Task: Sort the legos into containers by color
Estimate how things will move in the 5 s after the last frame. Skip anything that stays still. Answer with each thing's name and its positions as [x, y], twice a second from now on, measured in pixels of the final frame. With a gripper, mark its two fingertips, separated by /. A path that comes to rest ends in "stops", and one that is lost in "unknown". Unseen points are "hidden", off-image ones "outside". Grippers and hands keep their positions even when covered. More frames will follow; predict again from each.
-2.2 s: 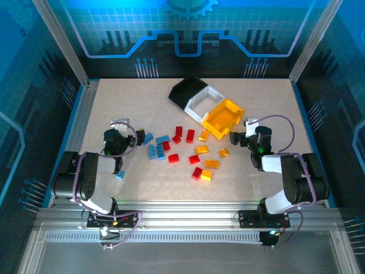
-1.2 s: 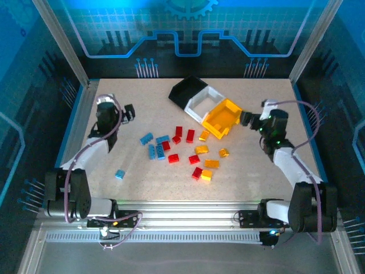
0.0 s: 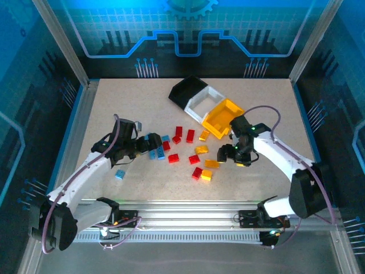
small yellow lego brick: hidden hidden hidden [226, 147] [227, 130] [226, 116] [225, 116] hidden [226, 114] hidden [230, 116]
long yellow lego brick: [212, 164] [212, 164] [212, 164] [212, 164] [212, 164] [212, 164] [212, 164] [212, 164] [212, 164] [217, 149] [223, 118]
robot's left gripper: [144, 150]/[160, 142] [143, 152]/[159, 145] [143, 153]/[160, 146] [144, 153]/[160, 145] [145, 151]/[161, 143] [145, 156]/[163, 149] [159, 152]/[177, 149] [160, 151]/[177, 147] [152, 154]/[170, 150] stops
robot's right gripper: [221, 161]/[236, 164] [218, 154]/[231, 154] [219, 155]/[229, 154] [221, 153]/[229, 153] [223, 119]/[230, 120] [218, 115]/[228, 117] [216, 136]/[231, 136] [205, 166]/[224, 164] [204, 164]/[219, 163] [209, 157]/[222, 157] [218, 110]/[230, 112]

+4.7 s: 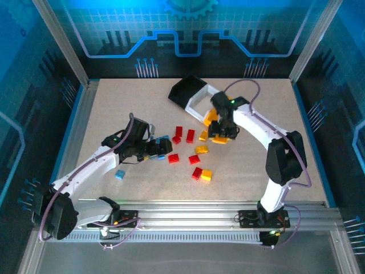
long yellow lego brick: [220, 140] [225, 111] hidden [226, 108] stops
yellow lego brick: [206, 175] [206, 175] [206, 175] [206, 175] [207, 175] [213, 171] [220, 159] [220, 141] [221, 123] [221, 117] [221, 117]
robot's left gripper: [152, 154]/[170, 149] [150, 157]/[167, 152] [151, 157]/[169, 152] [153, 157]/[170, 151] [152, 156]/[169, 150] [151, 157]/[169, 151] [153, 159]/[170, 153] [166, 166]/[185, 167] [182, 171]/[199, 176] [192, 172]/[205, 177] [194, 173]/[199, 176]
robot's right gripper: [213, 138]/[225, 139] [217, 109]/[231, 111] [216, 130]/[233, 131] [205, 176]/[222, 173] [202, 175]/[218, 172] [209, 176]/[219, 175] [214, 147]/[222, 147] [218, 110]/[225, 112] [220, 110]/[234, 112] [232, 148]/[246, 153] [229, 146]/[243, 151]

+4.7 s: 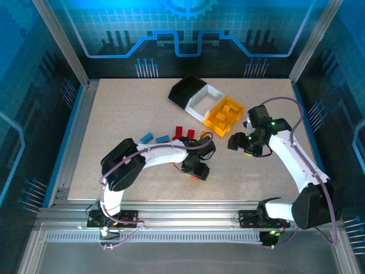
black bin: [187, 92] [187, 92] [187, 92] [187, 92] [188, 92] [200, 102] stops
white bin: [205, 103] [205, 103] [205, 103] [205, 103] [205, 103] [217, 116] stops
yellow bin: [224, 116] [224, 116] [224, 116] [224, 116] [225, 116] [235, 131] stops
small yellow lego brick: [230, 116] [230, 116] [230, 116] [230, 116] [230, 116] [241, 131] [241, 131] hidden hidden hidden hidden
long yellow lego brick: [226, 108] [226, 108] [226, 108] [226, 108] [226, 108] [238, 123] stops
yellow lego brick: [221, 117] [221, 117] [221, 117] [221, 117] [221, 118] [232, 132] [232, 132] hidden hidden hidden hidden
red lego brick: [197, 173] [195, 173] [197, 133] [200, 105] [205, 107] [216, 122] [218, 119] stops
robot's left gripper: [192, 173]/[202, 177] [192, 173]/[197, 175] [188, 121]/[194, 119] [200, 104]/[205, 102] [203, 109]/[208, 106] [214, 124]/[221, 121] [207, 122]/[220, 118] [152, 153]/[167, 148] [138, 166]/[153, 159] stops
robot's right gripper: [231, 148]/[245, 153] [229, 146]/[243, 151] [230, 159]/[242, 165] [229, 155]/[241, 162] [229, 156]/[242, 162] [229, 157]/[242, 163] [227, 155]/[241, 161] [195, 160]/[211, 159] [187, 158]/[202, 155] [191, 161]/[202, 158] [191, 156]/[201, 153]

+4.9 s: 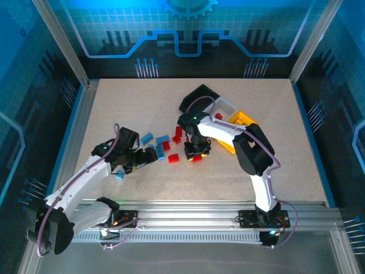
red lego brick: [196, 158] [202, 137] [208, 116] [212, 103] hidden hidden [221, 121] stops
red lego brick: [173, 158] [173, 158] [173, 158] [173, 158] [173, 158] [173, 158] [174, 159] [174, 159] [191, 143] [212, 124] [214, 124]
robot's left gripper: [138, 166]/[154, 159] [143, 161]/[160, 154] [146, 156]/[163, 150] [146, 157]/[163, 150] [151, 157]/[169, 152] [164, 161]/[181, 159] [167, 159]/[181, 157] [169, 161]/[181, 160] [176, 160]/[185, 159] [210, 124]/[218, 121] [213, 120]/[223, 115]
robot's right gripper: [192, 159]/[201, 156] [194, 127]/[203, 127] [205, 105]/[214, 107] [207, 104]/[216, 106] [211, 111]/[224, 113] [212, 132]/[227, 134] [218, 142]/[232, 143] [220, 147]/[235, 149] [228, 147]/[242, 149] [234, 152]/[247, 157] [234, 151]/[248, 157]

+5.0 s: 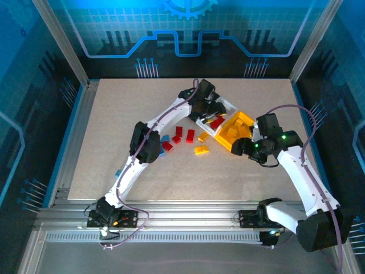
red lego brick: [214, 124] [212, 123] [212, 123] [212, 123] [212, 123] [212, 123] [209, 122] stops
red lego brick: [190, 136] [190, 136] [190, 136] [190, 136] [188, 136] [204, 115] [215, 118] stops
robot's left gripper: [213, 120]/[223, 115] [186, 127]/[200, 127] [185, 131]/[197, 133] [187, 135]/[194, 136] [185, 135]/[191, 135] [202, 115]/[207, 112] [210, 119]/[218, 113] [181, 119]/[193, 118] [169, 123]/[180, 125] [171, 128]/[180, 130] [173, 129]/[178, 130]
robot's right gripper: [234, 151]/[248, 157] [231, 152]/[244, 157] [230, 153]/[243, 158] [230, 153]/[244, 159] [230, 154]/[244, 159] [232, 157]/[245, 163] [234, 160]/[248, 165] [231, 160]/[243, 165] [229, 158]/[242, 164] [230, 161]/[243, 167] [230, 161]/[243, 167]

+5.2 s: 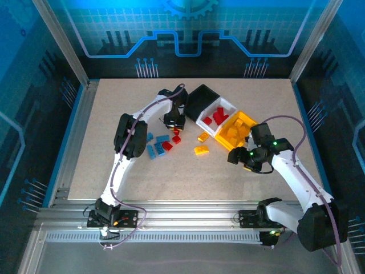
red lego brick: [176, 130] [194, 120] [210, 119] [215, 121] [214, 124] stops
robot's left gripper: [175, 129]/[179, 130] [192, 120]/[196, 118] [213, 117]/[217, 115] [211, 119]/[219, 115] [178, 130]/[191, 129] [167, 138]/[179, 136] [171, 137]/[183, 134] [173, 138]/[184, 135] [175, 139]/[187, 137] [175, 143]/[186, 142] [177, 142]/[184, 142]

